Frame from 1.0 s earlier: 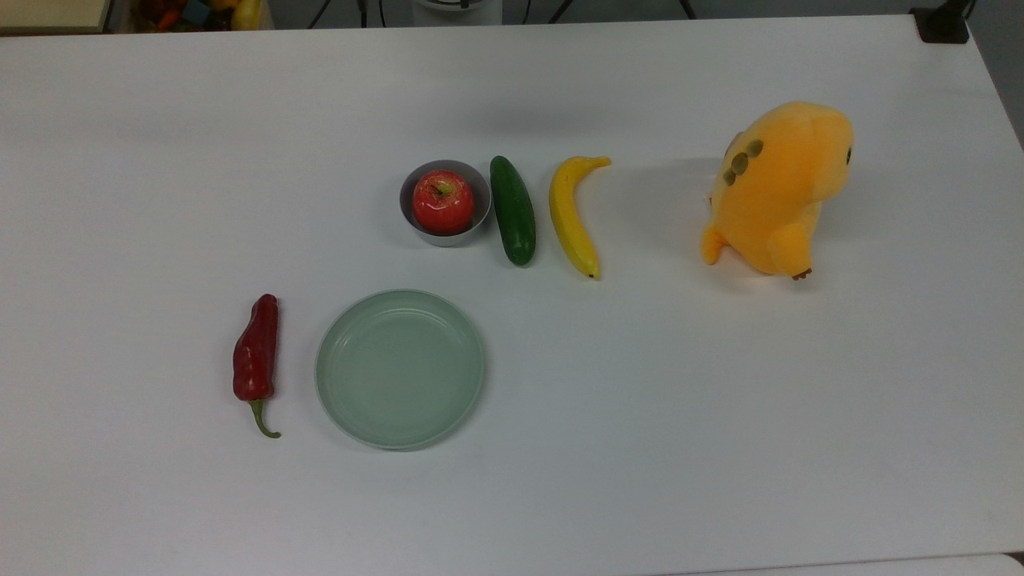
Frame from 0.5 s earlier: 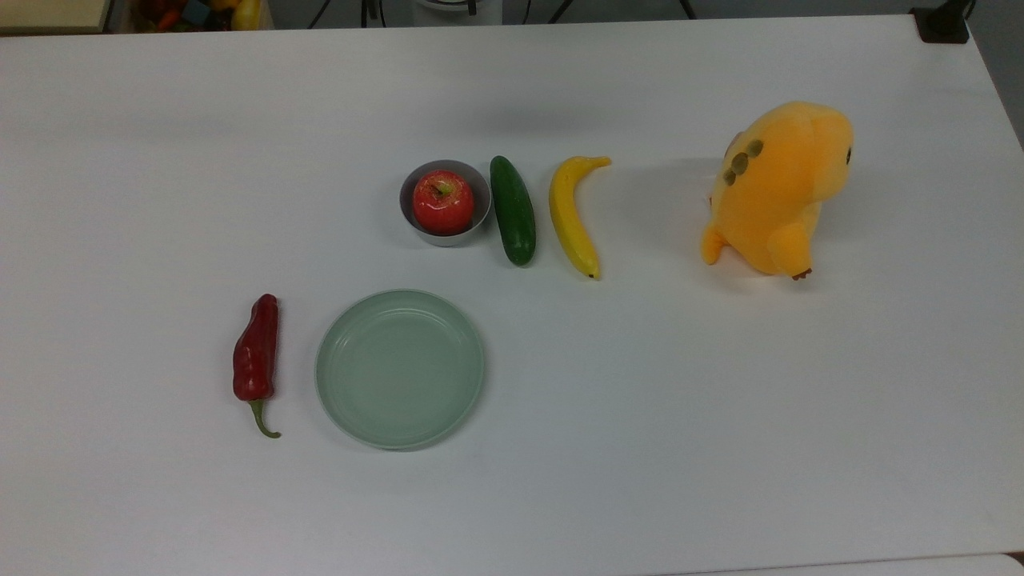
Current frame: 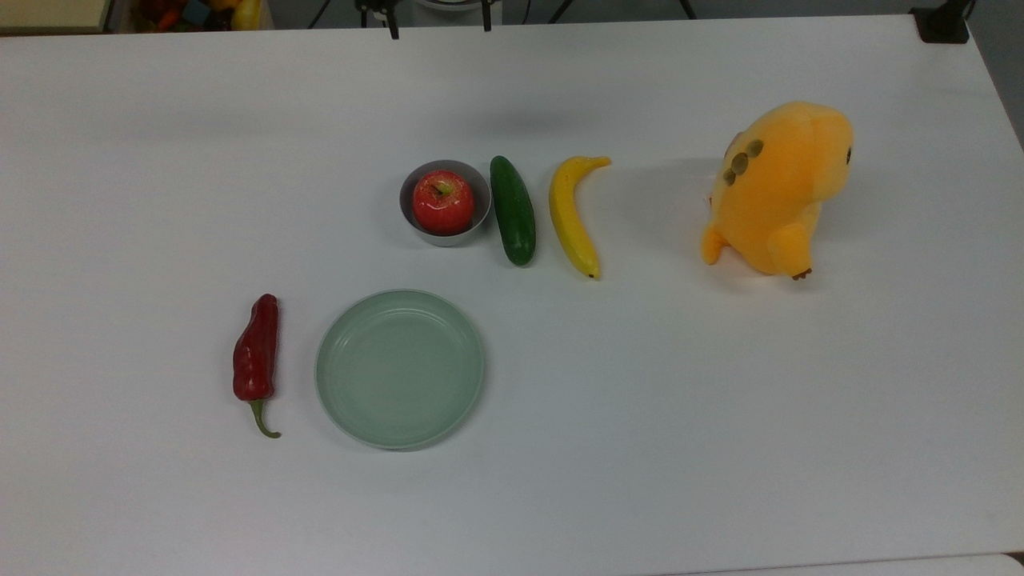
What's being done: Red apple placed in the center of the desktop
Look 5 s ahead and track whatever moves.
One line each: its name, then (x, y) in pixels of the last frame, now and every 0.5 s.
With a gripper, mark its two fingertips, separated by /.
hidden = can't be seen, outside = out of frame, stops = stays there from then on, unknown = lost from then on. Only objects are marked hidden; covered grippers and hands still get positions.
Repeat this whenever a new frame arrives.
red apple: (443, 203) (443, 203) (443, 203) (443, 203) (443, 203) (441, 203) (434, 181) (410, 145) (336, 137) (269, 156) (271, 194)
gripper: (398, 33)/(480, 26) (410, 88)/(485, 82) (412, 155)/(482, 150) (412, 185)/(480, 180) (404, 198)/(471, 192) (410, 203)/(465, 199) (407, 188)/(462, 184) (376, 141)/(438, 140) (299, 132)/(364, 132) (235, 153)/(298, 150) (237, 196)/(297, 191)

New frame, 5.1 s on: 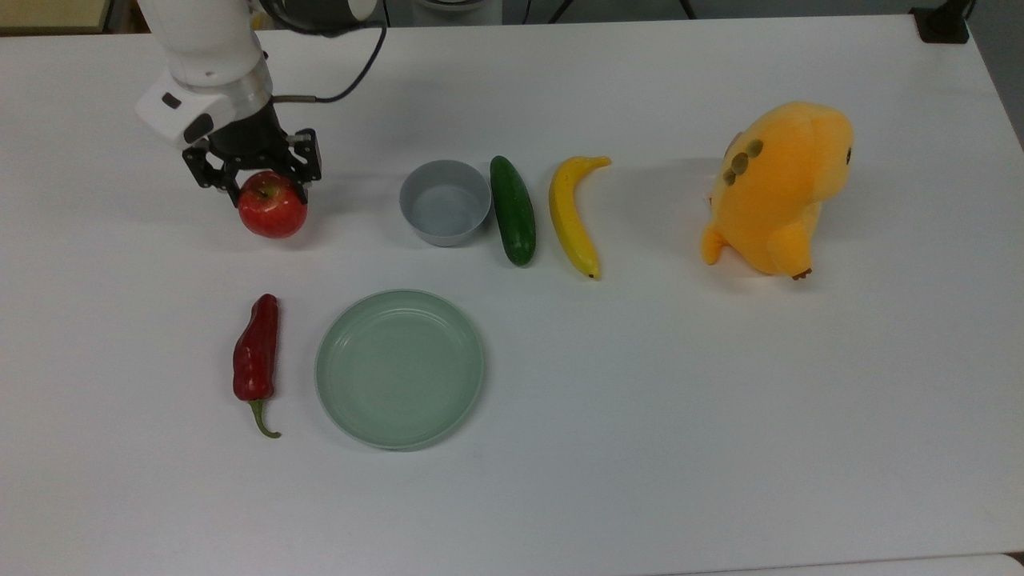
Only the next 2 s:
gripper: (242, 204)/(300, 200) (247, 215)/(308, 211) (229, 195)/(304, 194) (221, 45)/(310, 46) outside

